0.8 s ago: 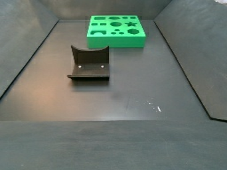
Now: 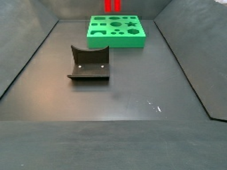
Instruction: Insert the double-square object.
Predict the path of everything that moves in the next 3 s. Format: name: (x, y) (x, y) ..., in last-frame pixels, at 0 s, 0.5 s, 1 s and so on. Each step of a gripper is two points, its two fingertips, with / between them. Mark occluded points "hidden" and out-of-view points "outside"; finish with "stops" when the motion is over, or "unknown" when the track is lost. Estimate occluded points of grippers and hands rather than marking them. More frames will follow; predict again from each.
red double-square peg: (112, 2) (108, 6) (104, 10) (99, 11) (95, 14) (94, 18) (93, 18)
green block with shaped holes: (116, 32) (116, 32) (116, 32) (116, 32) (114, 32) (112, 33) (111, 33)
robot gripper: outside outside (94, 9)/(112, 7) (90, 10)/(108, 8) (87, 14)/(104, 13) (85, 19)/(102, 17) (85, 20)/(102, 18)

